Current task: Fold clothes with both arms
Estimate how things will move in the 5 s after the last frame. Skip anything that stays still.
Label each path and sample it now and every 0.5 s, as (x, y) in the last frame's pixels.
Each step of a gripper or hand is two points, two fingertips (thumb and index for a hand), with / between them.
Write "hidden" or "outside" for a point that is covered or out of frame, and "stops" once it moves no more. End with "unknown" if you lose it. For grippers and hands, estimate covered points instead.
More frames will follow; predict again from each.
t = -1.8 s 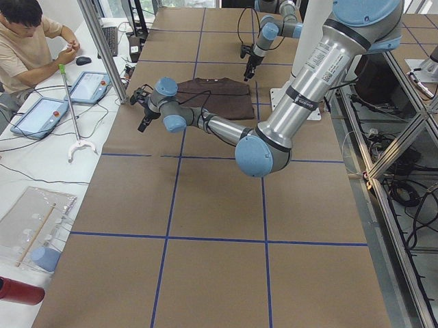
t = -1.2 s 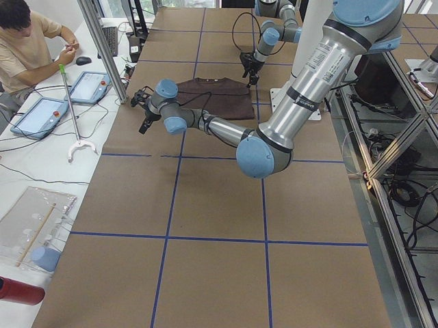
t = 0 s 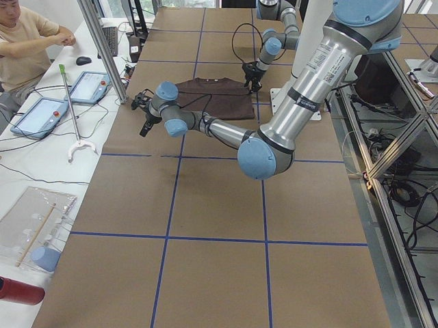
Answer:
human hand on the left: (68, 35)/(73, 37) (68, 37)/(73, 39) (68, 40)/(73, 41) (68, 42)/(73, 43) stops
human hand on the right: (66, 42)/(64, 44) (66, 41)/(65, 44) (66, 40)/(67, 44) (66, 40)/(68, 43) (71, 42)/(73, 46) stops
robot's left gripper: (143, 136)/(151, 123) (143, 136)/(152, 123) (144, 138)/(152, 125) (144, 138)/(152, 125) (144, 138)/(153, 125) (144, 139)/(153, 126) (145, 139)/(153, 126) (145, 139)/(154, 126) (146, 140)/(154, 127) stops
robot's right gripper: (249, 94)/(245, 87) (249, 94)/(245, 89) (245, 91)/(245, 91) (245, 91)/(245, 91) (244, 84)/(244, 84) (247, 79)/(246, 79) (248, 79)/(246, 75) (247, 83)/(243, 73) (248, 83)/(246, 78) (247, 81)/(247, 81) (248, 77)/(248, 77)

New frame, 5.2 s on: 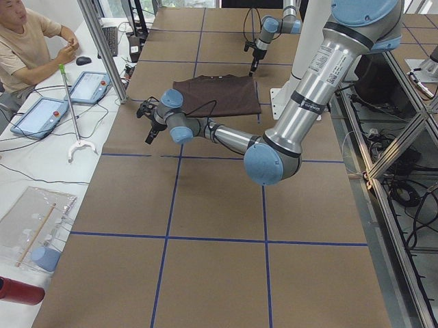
robot's left gripper: (148, 143)/(157, 130) (150, 142)/(158, 129) (176, 122)/(181, 107) (225, 109)/(223, 93) (248, 110)/(245, 100) (258, 113)/(254, 104) (261, 113)/(257, 105) stops
robot's right gripper: (250, 76)/(250, 76) (249, 74)/(250, 72) (236, 62)/(238, 59) (225, 54)/(229, 51) stops

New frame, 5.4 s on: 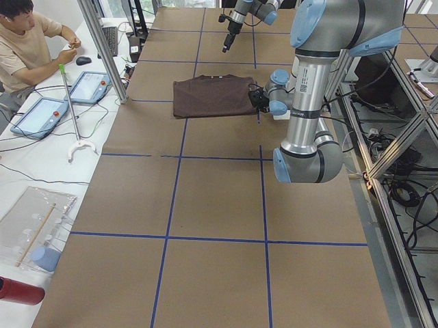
robot's left gripper: (257, 109)/(257, 109) (255, 106)/(255, 106) (256, 108)/(256, 108) (258, 107)/(257, 106) (258, 106)/(258, 106) (258, 106)/(258, 106) (258, 106)/(258, 106) (258, 106)/(258, 106) (258, 106)/(258, 106) (259, 102)/(259, 101) (258, 96)/(258, 96)
robot's right gripper: (223, 53)/(227, 50) (224, 53)/(228, 51) (231, 63)/(236, 62) (236, 76)/(242, 72) (238, 82)/(243, 76) (240, 84)/(244, 78) (241, 86)/(245, 80) (241, 86)/(244, 82) (241, 85)/(243, 83) (240, 83)/(240, 83) (241, 79)/(241, 79)

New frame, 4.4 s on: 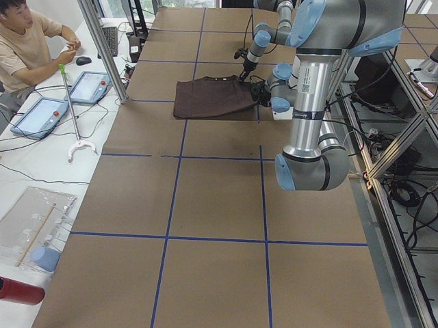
robot's left gripper: (259, 103)/(259, 103) (258, 99)/(258, 98) (262, 84)/(262, 83) (243, 81)/(243, 81) (213, 91)/(213, 90) (197, 102)/(197, 102) (192, 110)/(192, 110) (188, 112)/(189, 105) (183, 116)/(187, 103) stops
robot's right gripper: (240, 84)/(241, 83) (240, 81)/(240, 81) (245, 67)/(246, 67) (237, 71)/(237, 70) (219, 75)/(220, 74) (207, 85)/(208, 84) (204, 85)/(205, 85) (201, 84)/(205, 80) (211, 94)/(214, 86) (215, 101)/(216, 91) (204, 98)/(205, 87)

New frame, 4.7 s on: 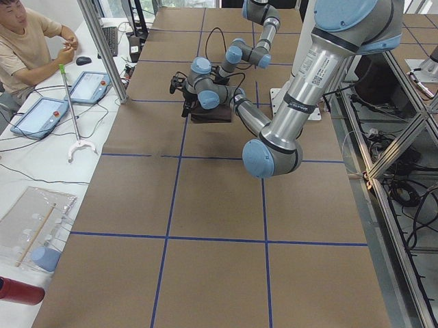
dark brown T-shirt: (213, 102) (208, 101) (204, 100) (202, 99) stops
robot's left gripper: (183, 117)/(187, 103) (183, 116)/(187, 103) (185, 116)/(187, 102) (187, 117)/(188, 104) (179, 116)/(178, 110) (175, 117)/(175, 113) (175, 117)/(175, 117) (173, 119)/(173, 119) (174, 121)/(174, 113) (177, 121)/(177, 115) (179, 119)/(179, 116)
robot's right gripper: (213, 101)/(214, 90) (196, 96)/(197, 85) (178, 90)/(180, 80) (172, 80)/(176, 71) (172, 73)/(175, 65) stops

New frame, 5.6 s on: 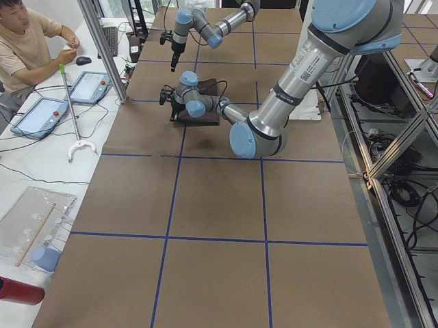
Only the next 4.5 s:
human hand on the left: (70, 49)/(75, 49) (70, 49)/(75, 49) (70, 49)/(75, 49) (69, 48)/(74, 47) (68, 46)/(73, 45) (67, 44)/(71, 43) (67, 42)/(72, 43) (67, 41)/(73, 43) (67, 40)/(73, 42) (65, 38)/(71, 41)
robot's left gripper: (172, 121)/(172, 121) (168, 124)/(169, 121) (168, 127)/(174, 115) (167, 146)/(176, 132) (176, 192)/(184, 173) (202, 233)/(207, 209) (213, 239)/(216, 215) stops
robot's right gripper: (173, 72)/(176, 64) (173, 71)/(176, 63) (174, 50)/(175, 43) (183, 18)/(182, 10) (205, 2)/outside (227, 1)/outside (229, 2)/outside stops

